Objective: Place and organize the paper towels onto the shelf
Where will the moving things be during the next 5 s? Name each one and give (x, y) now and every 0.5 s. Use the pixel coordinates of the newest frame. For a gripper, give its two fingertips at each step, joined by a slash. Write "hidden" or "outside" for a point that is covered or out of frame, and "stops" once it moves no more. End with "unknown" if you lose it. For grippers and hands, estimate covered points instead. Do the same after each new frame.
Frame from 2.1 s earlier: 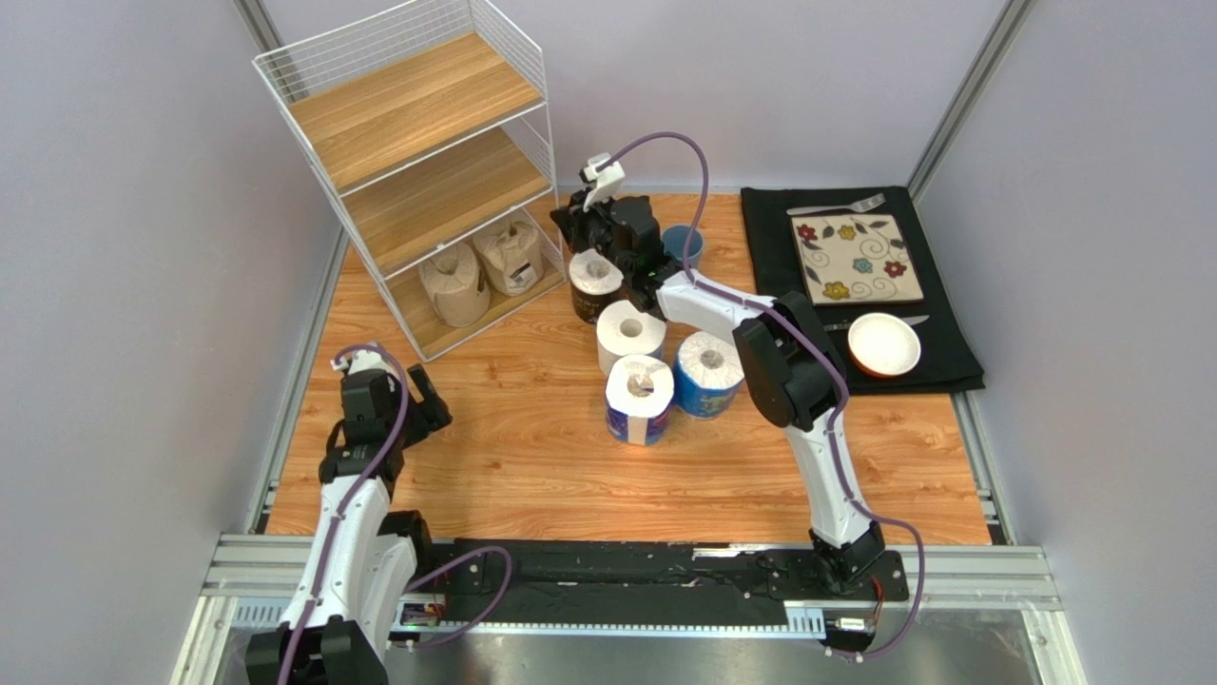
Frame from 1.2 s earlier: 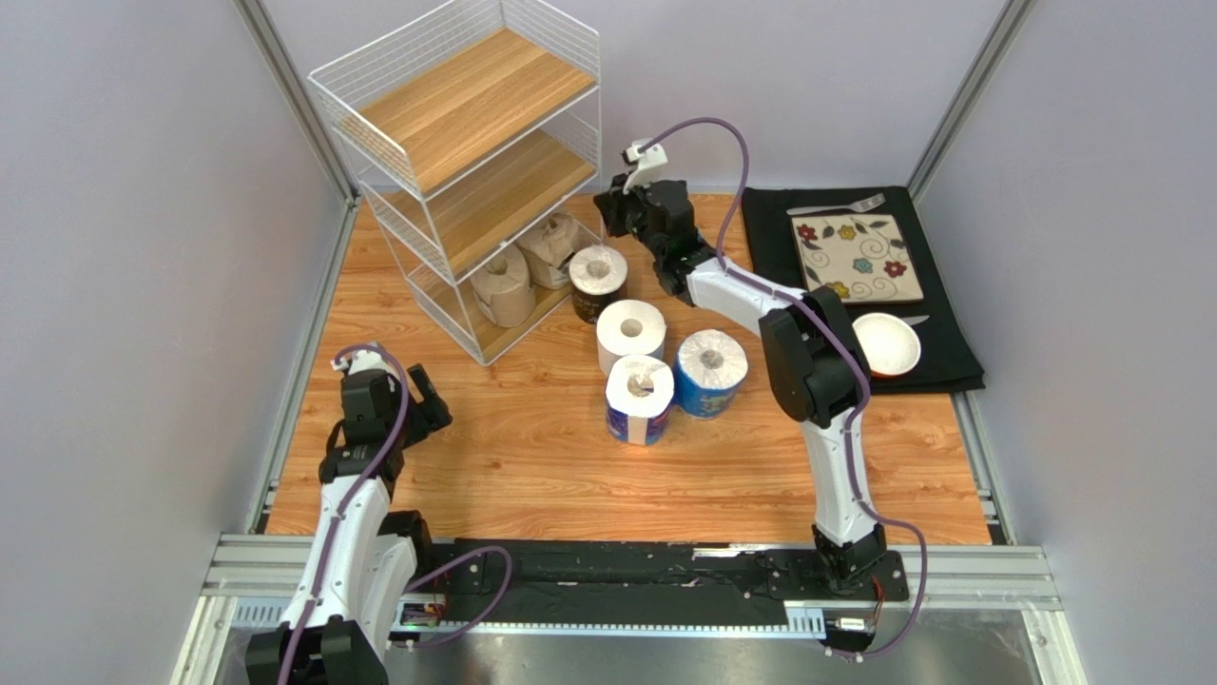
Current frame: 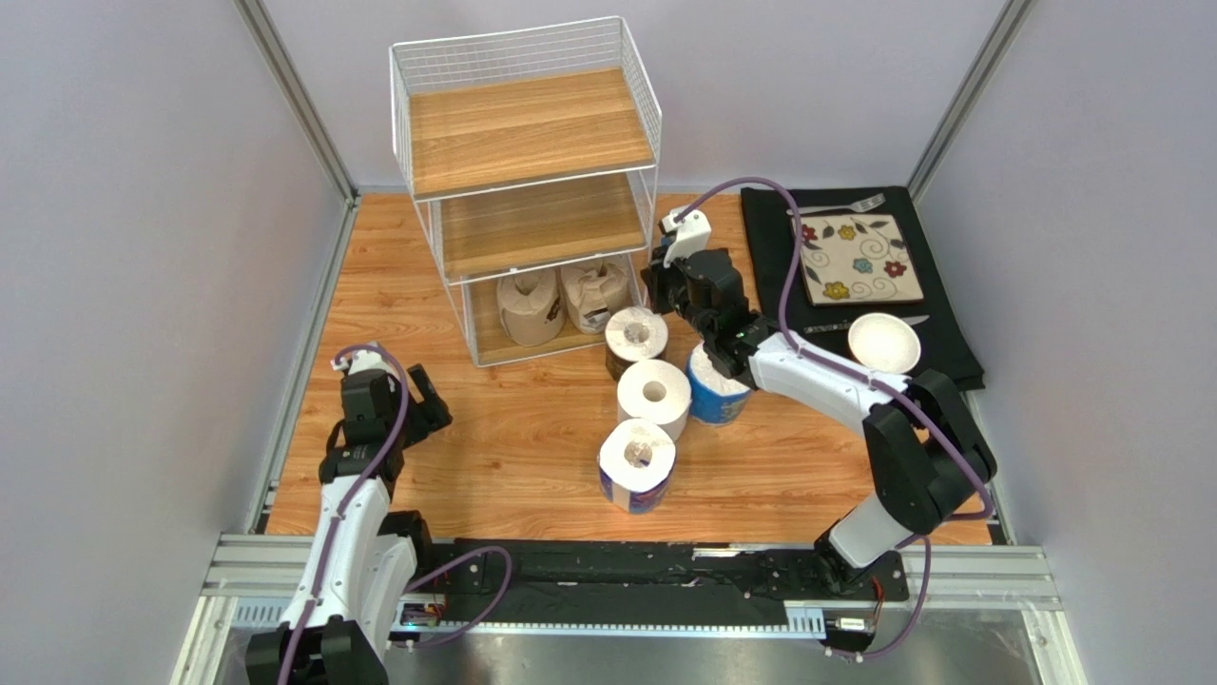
blue-wrapped paper roll: (719, 382) (718, 382) (721, 380) (721, 379) (720, 379) (716, 378) (711, 371) (711, 371) (711, 373) (713, 361) (707, 319)
robot's right gripper: (643, 274)/(644, 273) (659, 279)/(659, 279) (665, 283)/(686, 281) (679, 308)/(713, 308) (728, 356)/(769, 367) (731, 371)/(771, 384) (727, 364)/(766, 378) (728, 357)/(767, 371) (716, 364)/(750, 375) (724, 365)/(747, 373) (731, 301)/(755, 306)

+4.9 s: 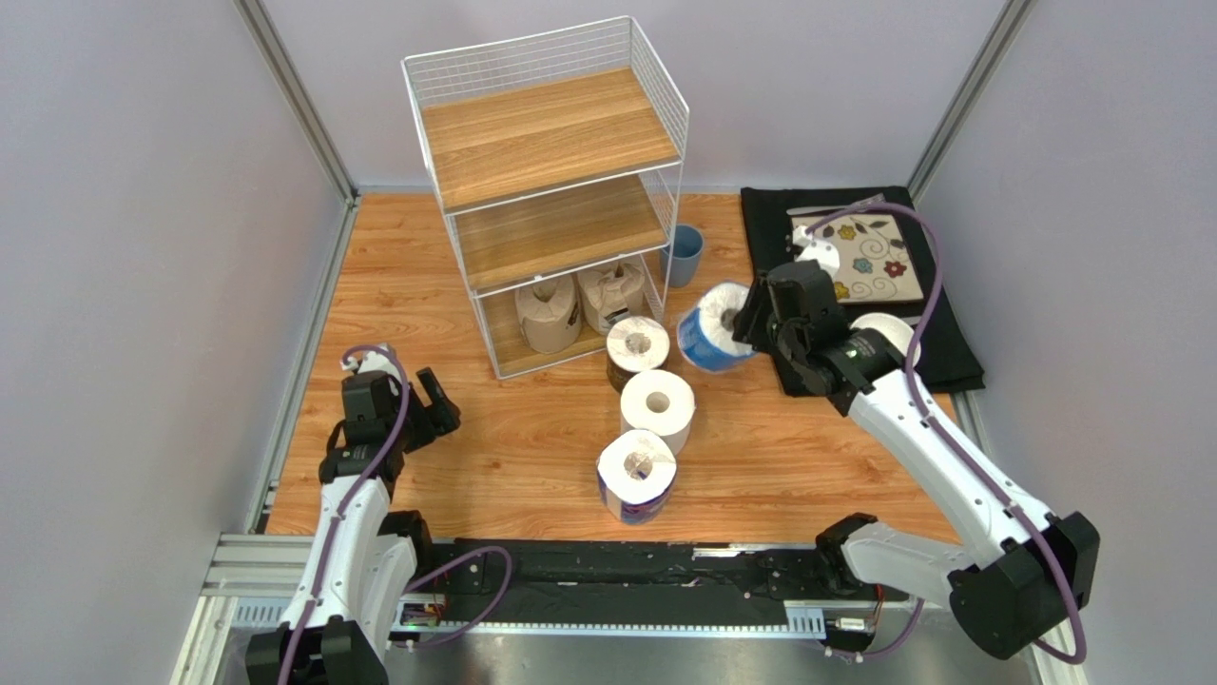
blue-wrapped paper roll: (717, 327) (677, 295) (610, 272) (574, 267) (559, 247) (545, 243) (536, 238) (532, 225) (523, 220) stops
robot's right gripper: (737, 322)/(761, 328) (698, 287)/(721, 287) (630, 258)/(651, 253) (593, 252)/(614, 245) (577, 234)/(599, 227) (565, 226)/(588, 219) (551, 216)/(575, 208) (553, 201)/(579, 194) (534, 205)/(572, 195) (529, 204)/(570, 193) (583, 239)/(624, 225)

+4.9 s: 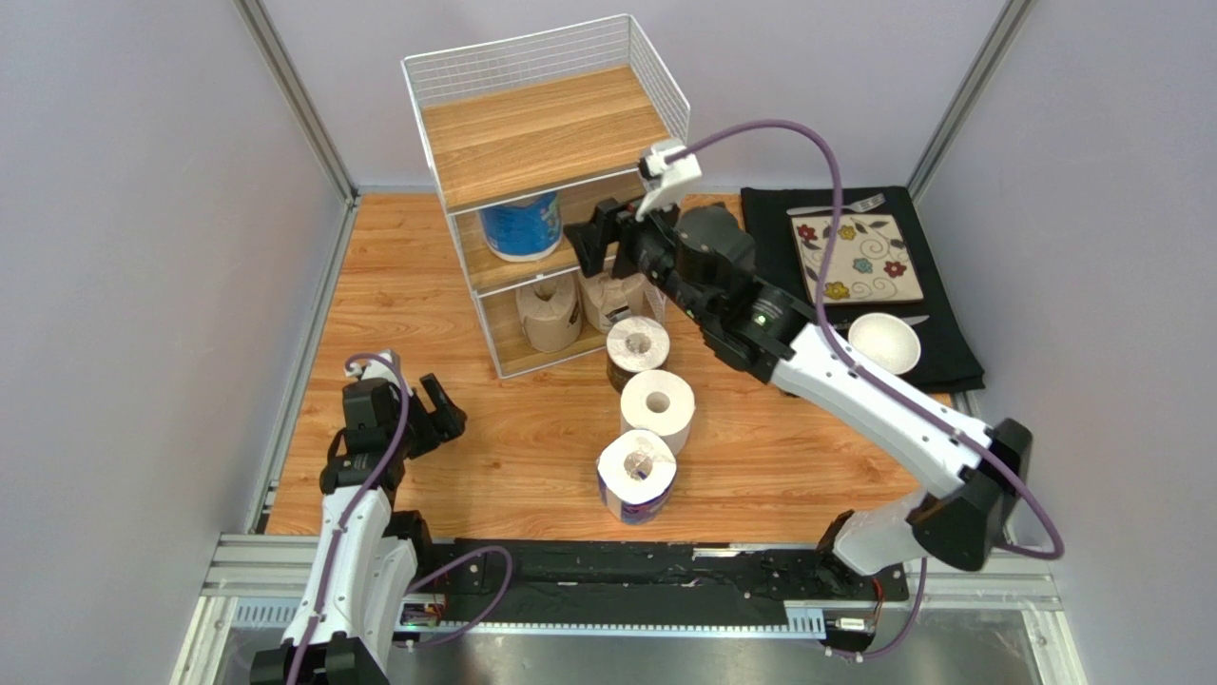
black-wrapped paper roll: (637, 356) (637, 356) (637, 356) (637, 356) (637, 356) (637, 356) (659, 334) (658, 289) (640, 245) (620, 215) (601, 211)
robot's right gripper: (568, 228)/(609, 213) (640, 332)/(687, 325) (647, 368)/(692, 368) (659, 348)/(701, 354) (643, 340)/(681, 345) (644, 345)/(667, 348) (669, 330)/(689, 332) (675, 283)/(696, 283) (659, 239)/(680, 240) (638, 209)/(658, 211) (619, 201)/(639, 203)

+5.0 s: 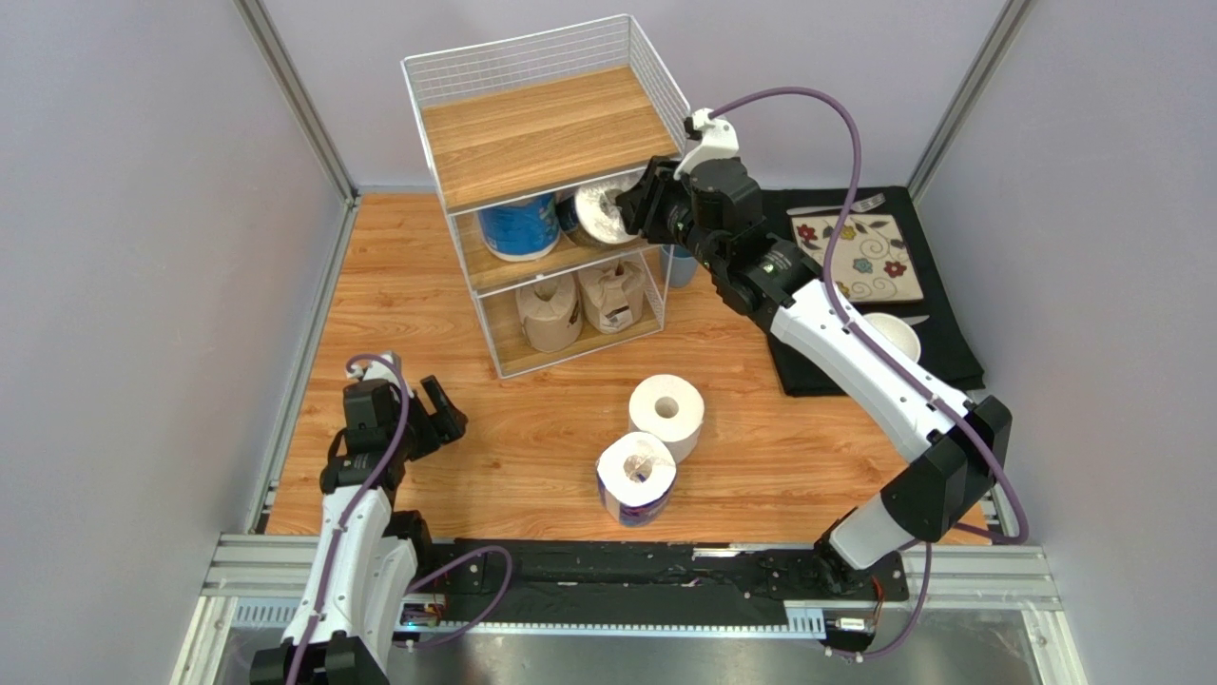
robot's right gripper: (619, 201)/(639, 202) (610, 193)/(631, 194) (612, 194)/(633, 195) (614, 196)/(636, 196) (604, 193)/(640, 193) (605, 206)/(639, 204) (612, 228)/(647, 221) (598, 233)/(632, 225) (586, 228)/(619, 219) (584, 225)/(617, 217) (619, 252)/(652, 242)

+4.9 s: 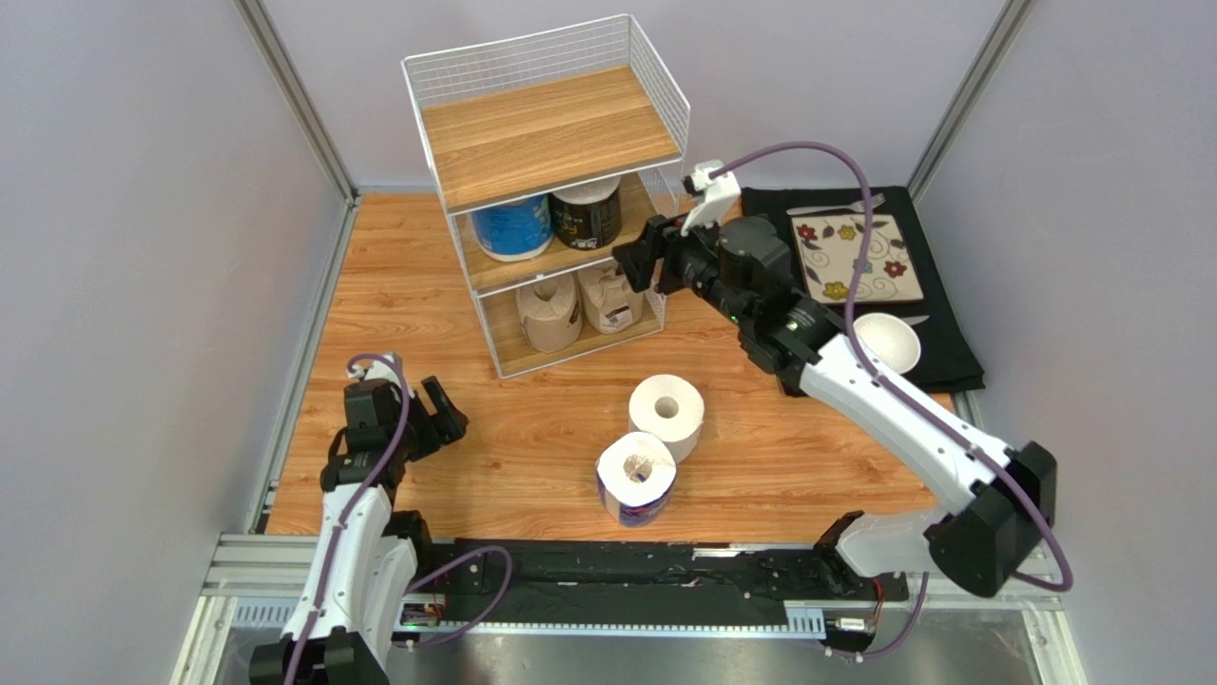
plain white paper roll: (666, 419) (666, 419) (666, 419) (666, 419) (666, 419) (667, 414) (675, 348) (681, 221) (632, 128) (547, 122) (526, 123)
robot's right gripper: (614, 250)/(647, 240) (657, 365)/(697, 365) (667, 409)/(708, 411) (668, 407)/(709, 410) (666, 407)/(706, 410) (673, 406)/(698, 407) (687, 348)/(713, 349) (703, 213)/(732, 216) (653, 120)/(685, 119) (568, 112)/(598, 102) (551, 119)/(580, 109)

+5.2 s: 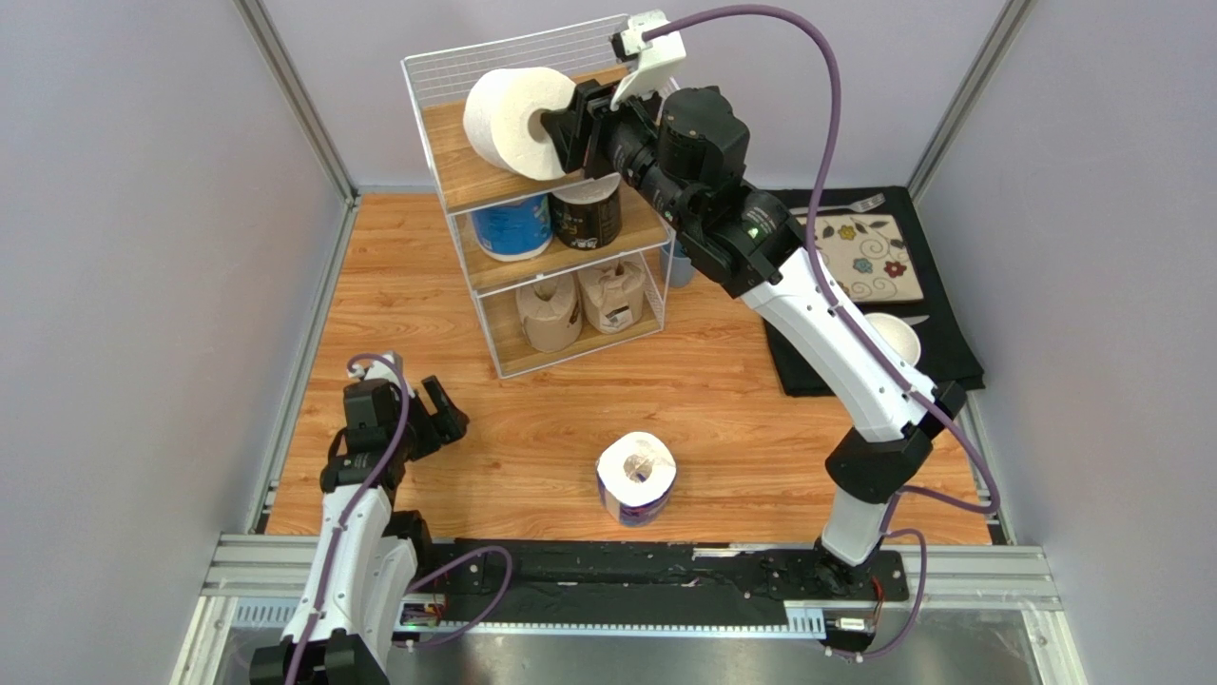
plain white paper roll: (521, 124) (514, 114) (512, 106) (508, 102) (503, 99) (479, 89) stops
robot's right gripper: (548, 114)/(577, 105) (543, 106)/(571, 97) (533, 94)/(576, 82) (529, 73)/(577, 61) (515, 65)/(561, 53) (514, 63)/(559, 53) (518, 88)/(561, 76) (644, 223)/(693, 210) (644, 424)/(696, 413) (642, 448)/(687, 438) (636, 469)/(671, 458)

